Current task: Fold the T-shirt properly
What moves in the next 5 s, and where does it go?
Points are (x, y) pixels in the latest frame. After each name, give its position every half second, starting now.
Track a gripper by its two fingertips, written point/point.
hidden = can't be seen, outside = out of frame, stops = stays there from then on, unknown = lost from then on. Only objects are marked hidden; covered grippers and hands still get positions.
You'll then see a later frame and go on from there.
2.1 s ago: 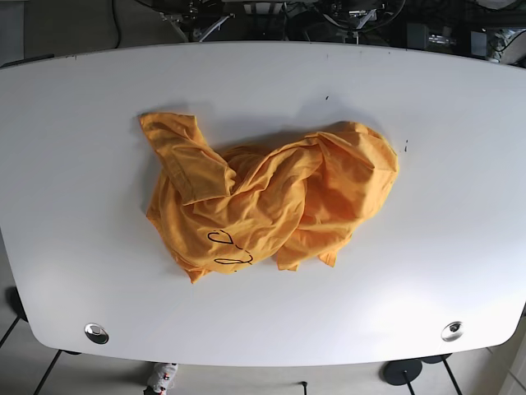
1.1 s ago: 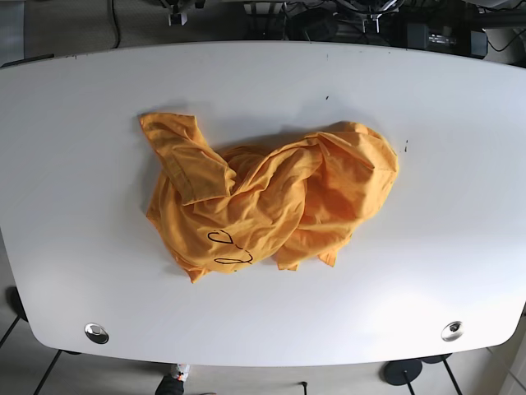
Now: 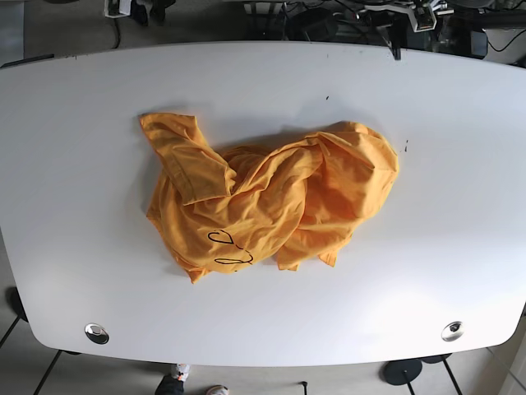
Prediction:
orange T-shirt: (265, 196) (265, 196) (265, 196) (264, 196) (263, 196) (264, 197) (267, 198) (272, 198) (272, 189) (270, 190) (277, 268)
robot's left gripper: (435, 39)/(401, 45) (423, 115)/(389, 121) (417, 156)/(367, 157) (436, 153)/(394, 161) (419, 152)/(384, 157) (380, 159)/(379, 159) (404, 162)/(403, 162) (428, 161)/(428, 161) (434, 158)/(433, 158) (440, 210)/(439, 210) (457, 348)/(457, 348)
robot's right gripper: (157, 25)/(144, 26) (144, 108)/(124, 107) (151, 154)/(113, 150) (143, 165)/(106, 163) (141, 165)/(103, 163) (139, 172)/(103, 169) (157, 201)/(126, 195) (165, 212)/(149, 207) (157, 186)/(155, 186) (146, 201)/(143, 201) (99, 332)/(96, 332)

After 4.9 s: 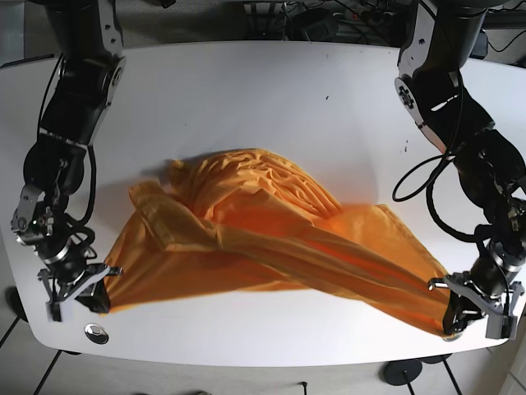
orange T-shirt: (267, 241) (316, 374) (289, 256) (293, 196) (288, 175) (288, 173) (288, 172) stops
robot's left gripper: (450, 324)/(449, 324) outside (502, 240)/(501, 240) (499, 125)/(499, 125) (493, 100)/(480, 104) (497, 156)/(473, 161) (505, 166)/(481, 173) (502, 172)/(480, 180) (467, 215)/(440, 227) (452, 209)/(424, 219) (418, 233)/(417, 233)
robot's right gripper: (105, 300)/(103, 300) outside (115, 242)/(112, 242) (132, 141)/(129, 141) (128, 118)/(123, 119) (129, 183)/(94, 182) (147, 247)/(116, 242) (173, 245)/(144, 240) (159, 238)/(158, 237) (160, 237)/(159, 237) (152, 220)/(151, 220)

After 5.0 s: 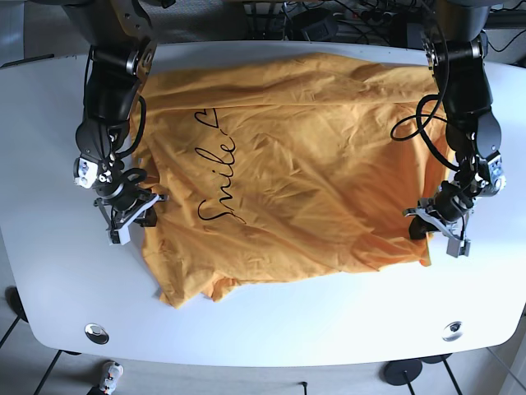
orange T-shirt: (284, 171) (284, 254) (285, 337) (285, 354) (284, 271) (283, 188) (282, 171) (281, 160) stops
robot's left gripper: (418, 233)/(417, 233) (436, 215)/(435, 215) (413, 339)/(412, 339) outside (454, 210)/(453, 210) (451, 152)/(451, 152) (450, 119)/(450, 119) (483, 102)/(458, 97) (462, 138)/(440, 131) (462, 144)/(439, 138) (459, 138)/(437, 134)
robot's right gripper: (152, 220)/(151, 220) (139, 192)/(137, 192) (121, 322)/(119, 322) outside (98, 183)/(96, 183) (109, 121)/(107, 121) (116, 90)/(114, 90) (126, 83)/(102, 87) (120, 121)/(95, 123) (152, 112)/(129, 116) (142, 114)/(140, 114)

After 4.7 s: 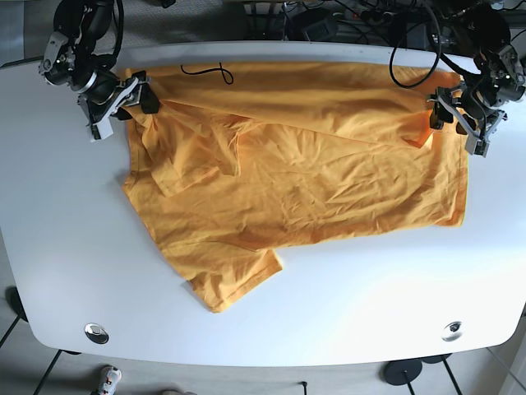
robot's left gripper: (459, 137)/(436, 132) (446, 154)/(424, 150) (424, 145)/(424, 145) (478, 148)/(477, 148) (493, 110)/(492, 110) (516, 138)/(492, 137) (515, 127)/(494, 132) (485, 102)/(468, 100) (467, 101)/(450, 99) (472, 97)/(455, 93) (469, 94)/(452, 91)
robot's right gripper: (153, 112)/(131, 116) (142, 114)/(140, 114) (141, 115)/(139, 115) (131, 125)/(130, 125) (137, 97)/(136, 98) (134, 91)/(132, 91) (137, 91)/(127, 93) (135, 95)/(125, 98) (129, 103)/(119, 104) (139, 70)/(111, 76) (146, 68)/(142, 68)

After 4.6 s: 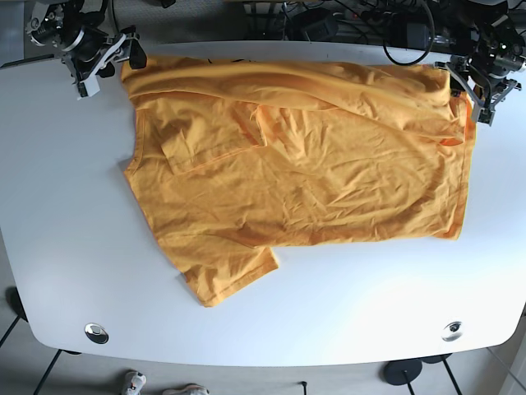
orange T-shirt: (286, 158) (286, 152) (287, 146) (287, 141) (287, 141) (287, 141) (287, 140) (287, 142) (285, 144) (285, 144) (292, 134)
robot's left gripper: (472, 95)/(455, 91) (462, 86)/(445, 84) (461, 79)/(445, 77) (473, 84)/(450, 80) (489, 173)/(464, 171) (480, 194)/(462, 195) (498, 213)/(470, 221) (460, 216)/(435, 220) (468, 240)/(467, 241) (465, 201)/(464, 201) (469, 189)/(468, 189)
robot's right gripper: (141, 68)/(112, 74) (144, 66)/(142, 67) (126, 62)/(123, 63) (131, 71)/(102, 79) (129, 170)/(99, 177) (159, 229)/(134, 230) (184, 227)/(181, 227) (182, 225)/(181, 225) (173, 241)/(171, 241) (128, 207)/(125, 208) (170, 169)/(146, 179)

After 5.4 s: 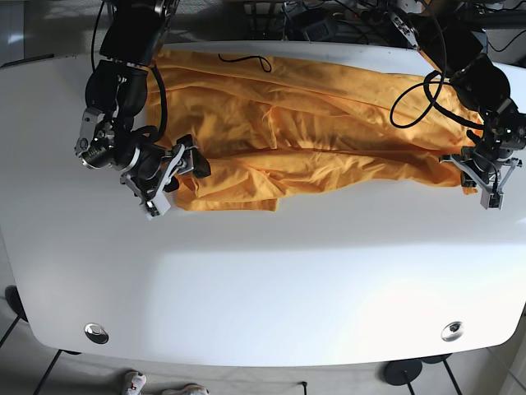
orange T-shirt: (296, 128) (300, 132) (302, 131) (303, 126) (304, 126) (306, 127) (307, 135) (303, 129) (301, 123) stops
robot's left gripper: (469, 189)/(467, 189) (461, 193)/(460, 193) (483, 199)/(482, 199) (483, 197)/(482, 197) (483, 197)/(482, 197) (482, 196)/(481, 196) (485, 200)/(484, 200) (480, 171)/(479, 171) (483, 163)/(481, 163) stops
robot's right gripper: (203, 174)/(175, 185) (190, 196)/(188, 197) (178, 164)/(176, 164) (184, 147)/(163, 155) (194, 195)/(163, 200) (196, 194)/(194, 194) (185, 203)/(183, 203) (184, 180)/(182, 181) (197, 160)/(164, 175) (218, 129)/(188, 140) (197, 133)/(166, 142)

